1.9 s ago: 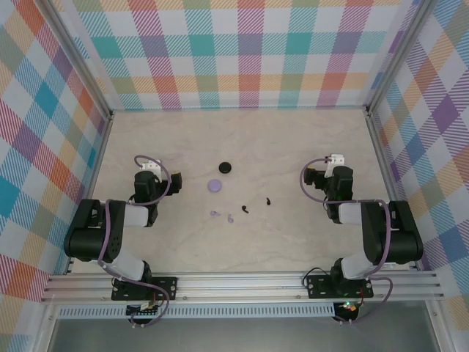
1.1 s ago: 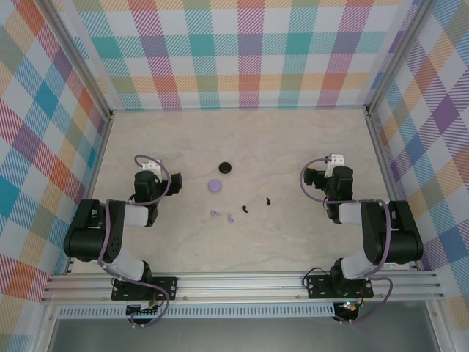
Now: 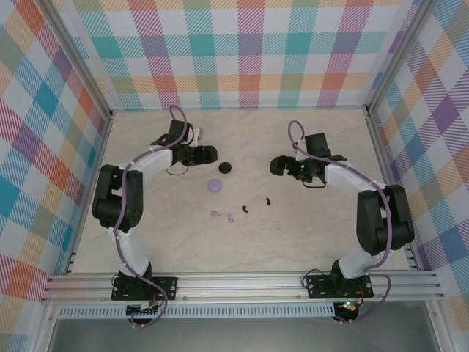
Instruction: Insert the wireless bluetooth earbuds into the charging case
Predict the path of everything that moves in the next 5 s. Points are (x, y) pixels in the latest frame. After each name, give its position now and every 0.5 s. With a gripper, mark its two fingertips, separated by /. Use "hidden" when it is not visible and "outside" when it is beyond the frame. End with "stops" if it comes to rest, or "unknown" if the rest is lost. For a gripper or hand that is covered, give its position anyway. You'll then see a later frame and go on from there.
black round charging case: (225, 168) (225, 168) (226, 168) (231, 170) (235, 171) (235, 171) (234, 171) (234, 170) (233, 169) stops
robot's left gripper: (201, 159)/(216, 157) (216, 165)/(228, 163) (219, 167)/(230, 165) (228, 173)/(237, 170) (225, 172)/(234, 168) (223, 173)/(231, 168) (227, 172)/(235, 168) (229, 172)/(236, 167) (231, 171)/(236, 166) stops
robot's right gripper: (272, 169)/(292, 173) (258, 174)/(272, 177) (254, 174)/(266, 178) (249, 176)/(260, 179) (243, 170)/(251, 173) (241, 169)/(246, 171) (238, 167)/(242, 169) (237, 169)/(241, 170) (237, 168)/(240, 169) (238, 168)/(241, 170) (244, 170)/(249, 173)

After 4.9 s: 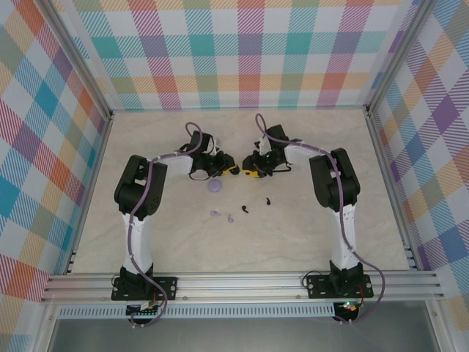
black round charging case: (234, 169) (238, 155) (243, 151) (248, 147) (250, 144) (250, 142) (249, 141) (249, 140) (251, 142) (249, 149) (248, 152)
robot's left gripper: (233, 169)/(236, 166) (237, 154)/(240, 153) (242, 140)/(244, 140) (250, 143)/(251, 143) (251, 143)/(252, 143) (250, 142)/(252, 143) (248, 140)/(251, 142) (248, 141)/(251, 143) (249, 143)/(251, 144) (250, 145)/(252, 147) (246, 151)/(248, 155)
robot's right gripper: (242, 170)/(247, 173) (261, 155)/(267, 159) (261, 145)/(266, 147) (256, 145)/(259, 145) (253, 147)/(254, 146) (252, 147)/(252, 146) (252, 143)/(252, 143) (252, 142)/(252, 141) (253, 145)/(253, 144) (255, 146)/(260, 143) (257, 152)/(265, 148)

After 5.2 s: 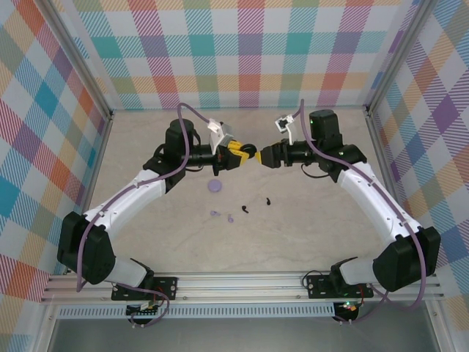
black round charging case: (248, 152) (251, 155) (252, 158) (251, 160) (249, 161) (245, 166) (242, 172) stops
black earbud: (268, 201) (268, 201) (268, 201) (268, 201) (268, 201) (268, 201) (268, 201) hidden hidden hidden (264, 192)
robot's left gripper: (246, 151)/(248, 156) (250, 156)/(251, 161) (250, 161)/(251, 166) (250, 161)/(251, 165) (249, 162)/(250, 166) (241, 171)/(243, 175) (240, 174)/(242, 178) stops
robot's right gripper: (256, 156)/(263, 151) (255, 157)/(263, 152) (256, 155)/(265, 150) (258, 152)/(268, 148) (270, 155)/(285, 152) (270, 187)/(279, 187) (270, 200)/(274, 200) (268, 207)/(272, 207) (261, 201)/(264, 201) (256, 192)/(259, 192) (257, 187)/(265, 186)

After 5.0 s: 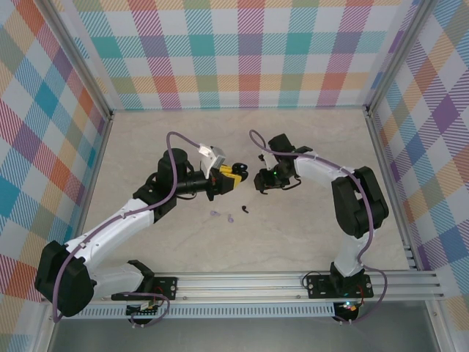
black earbud: (264, 192) (264, 192) (264, 192) (265, 193) (266, 193) (266, 192) (266, 192) (266, 192) (267, 192) (271, 190) (274, 187)
robot's right gripper: (257, 187)/(265, 186) (256, 190)/(265, 187) (259, 189)/(266, 188) (260, 190)/(266, 188) (261, 188)/(269, 187) (261, 188)/(268, 186) (260, 192)/(266, 189) (262, 192)/(267, 189) (264, 190)/(268, 188) (270, 187)/(274, 187) (273, 185)/(276, 186)

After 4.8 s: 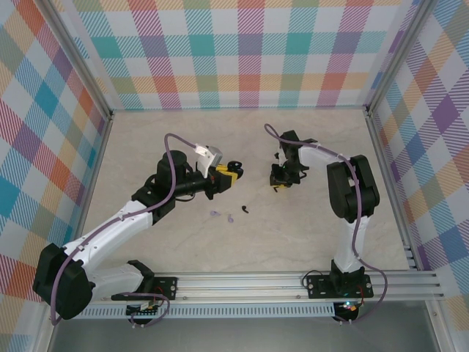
black round charging case: (235, 170) (232, 170) (235, 172) (239, 170) (243, 169) (244, 167) stops
black earbud: (276, 189) (271, 185) (271, 177) (266, 168) (261, 160) (256, 157) (251, 158) (248, 160) stops
robot's left gripper: (233, 173)/(236, 176) (231, 173)/(234, 176) (234, 174)/(237, 176) (238, 172)/(241, 174) (241, 172)/(244, 174) (243, 169)/(245, 172) stops
robot's right gripper: (273, 185)/(277, 186) (270, 181)/(273, 182) (269, 172)/(272, 173) (266, 159)/(269, 160) (262, 150)/(264, 151) (253, 152)/(255, 152) (249, 154)/(251, 153) (248, 155)/(249, 154) stops

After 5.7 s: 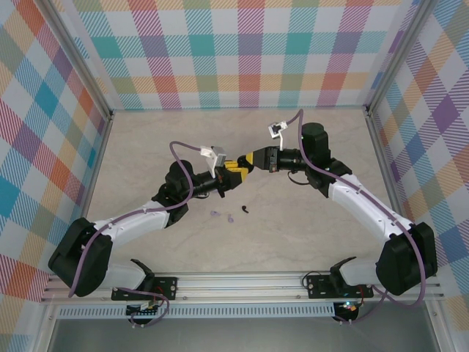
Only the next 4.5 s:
black round charging case: (245, 164) (244, 164) (243, 164) (240, 166) (236, 170) (232, 173) (231, 176) (228, 177) stops
robot's left gripper: (244, 167)/(247, 170) (243, 166)/(246, 169) (243, 166)/(245, 169) (239, 167)/(242, 170) (233, 172)/(235, 176) (230, 176)/(233, 179) (228, 178)/(231, 182) stops
robot's right gripper: (246, 157)/(248, 157) (246, 158)/(249, 158) (246, 160)/(251, 158) (254, 161)/(264, 160) (258, 176)/(269, 176) (242, 198)/(253, 195) (240, 205)/(249, 202) (239, 208)/(248, 205) (245, 206)/(252, 203) (246, 208)/(255, 205)

